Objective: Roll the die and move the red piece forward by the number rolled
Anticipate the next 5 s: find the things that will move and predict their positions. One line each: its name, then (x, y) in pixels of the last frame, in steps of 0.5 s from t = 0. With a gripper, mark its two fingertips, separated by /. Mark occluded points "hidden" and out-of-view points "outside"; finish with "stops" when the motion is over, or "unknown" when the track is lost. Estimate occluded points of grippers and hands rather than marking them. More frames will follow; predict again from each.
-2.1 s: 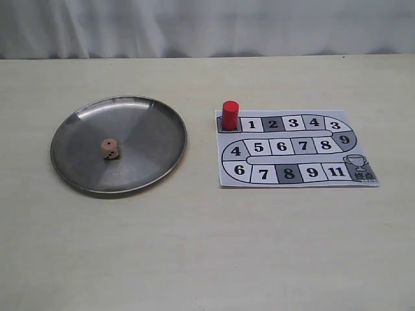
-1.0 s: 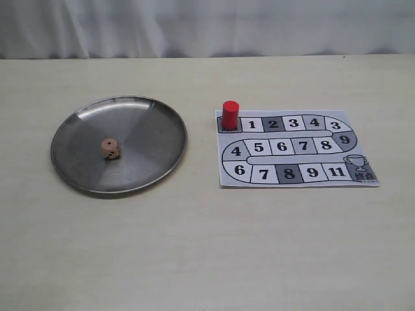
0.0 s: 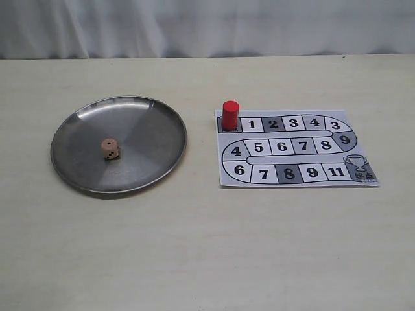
wooden die: (110, 148) (110, 148) hidden hidden (174, 51) (218, 82) (274, 120) (292, 132) (306, 142) stops
robot's right gripper: outside (386, 115)/(389, 116) (183, 140)/(209, 130) (85, 163)/(113, 139) (112, 113)/(128, 94) (243, 95)/(261, 87) (263, 122)/(281, 116) (262, 115)/(291, 109) (258, 115)/(294, 107) (298, 109)/(301, 108) (329, 160)/(331, 159)

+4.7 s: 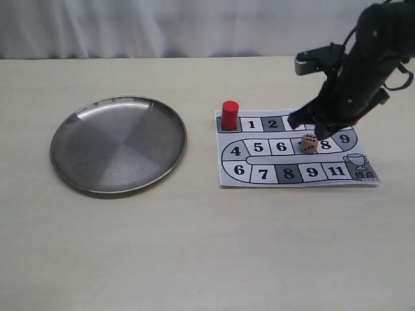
red cylindrical game piece: (230, 115) (230, 115) (230, 115) (230, 115) (230, 115) (230, 115) (230, 115) (230, 115) (247, 112) (255, 112) (256, 106)
robot's right gripper: (321, 135)/(323, 135) (321, 151)/(323, 151) (320, 149)/(322, 149) (256, 101)/(258, 100) (209, 91)/(237, 78) (213, 109)/(240, 99) (221, 119)/(235, 112) (221, 119)/(235, 112) (235, 83)/(251, 78) (241, 121)/(256, 116) (241, 118)/(256, 113)

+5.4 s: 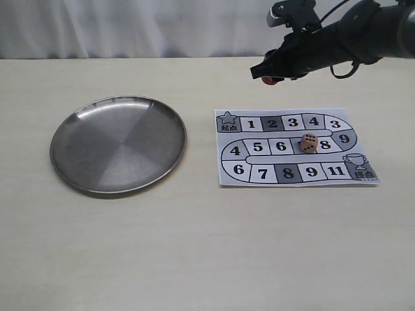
red cylindrical game piece: (272, 71) (280, 86) (287, 100) (295, 115) (305, 95) (318, 87) (319, 114) (326, 103) (347, 90) (343, 123) (351, 104)
robot's right gripper: (259, 74)/(275, 68) (259, 117)/(274, 112) (265, 92)/(281, 86) (282, 120)/(298, 115) (287, 114)/(303, 110) (314, 80)/(332, 76) (306, 119)/(322, 116) (312, 94)/(329, 91) (333, 92)/(352, 90) (329, 125)/(346, 123) (335, 105)/(354, 103)

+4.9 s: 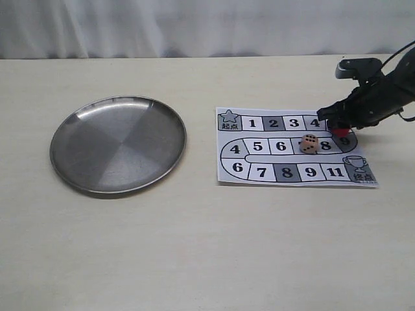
wooden die: (309, 144) (309, 144) (309, 144) (309, 144) (309, 144) (303, 145) stops
red cylindrical game piece: (343, 124) (358, 105) (362, 133) (355, 134) (347, 134) (341, 134) stops
robot's right gripper: (329, 124)/(347, 122) (350, 91)/(370, 88) (346, 138)/(366, 136) (330, 137)/(350, 134) (330, 137)/(349, 135) (326, 138)/(358, 136) (382, 36)/(390, 35) outside outside outside outside

